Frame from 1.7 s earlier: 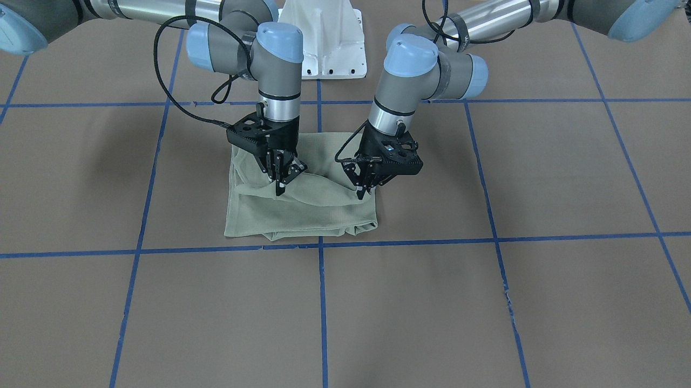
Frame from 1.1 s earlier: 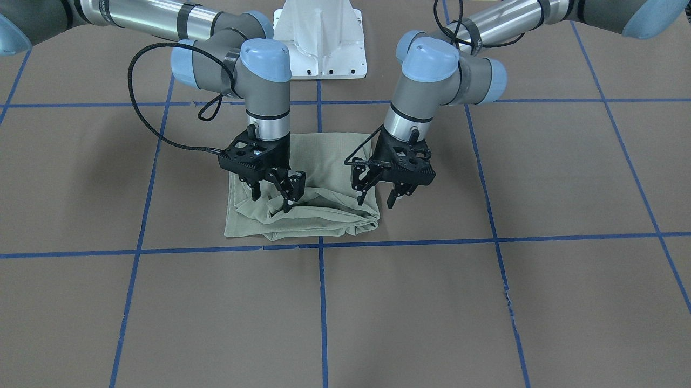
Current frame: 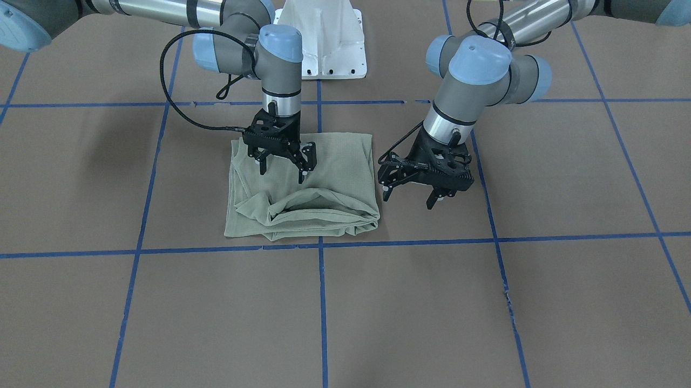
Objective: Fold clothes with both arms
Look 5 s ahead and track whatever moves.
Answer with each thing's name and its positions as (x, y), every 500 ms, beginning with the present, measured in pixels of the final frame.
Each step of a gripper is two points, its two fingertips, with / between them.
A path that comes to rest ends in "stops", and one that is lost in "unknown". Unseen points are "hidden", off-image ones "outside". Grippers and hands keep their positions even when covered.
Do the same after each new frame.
robot's left gripper: (427, 207)/(387, 199) (427, 206)/(387, 199) (424, 205)/(384, 198) (420, 202)/(381, 196) (399, 193)/(362, 191) (396, 200)/(360, 199) (404, 227)/(368, 230) (418, 247)/(381, 253) (463, 201)/(418, 199) (608, 151)/(553, 143) outside/(681, 130)
robot's right gripper: (291, 200)/(256, 190) (249, 259)/(214, 242) (223, 279)/(183, 264) (267, 249)/(228, 238) (256, 226)/(214, 220) (247, 225)/(205, 221) (244, 226)/(202, 221) (241, 226)/(199, 221) (185, 219)/(135, 219) outside outside

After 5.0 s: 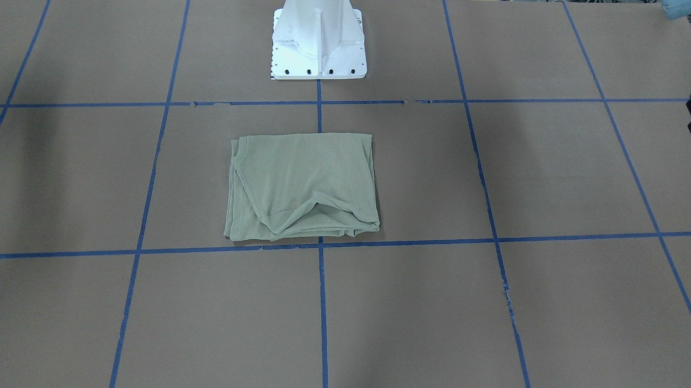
robot's left gripper: outside/(689, 130) outside outside outside outside stops

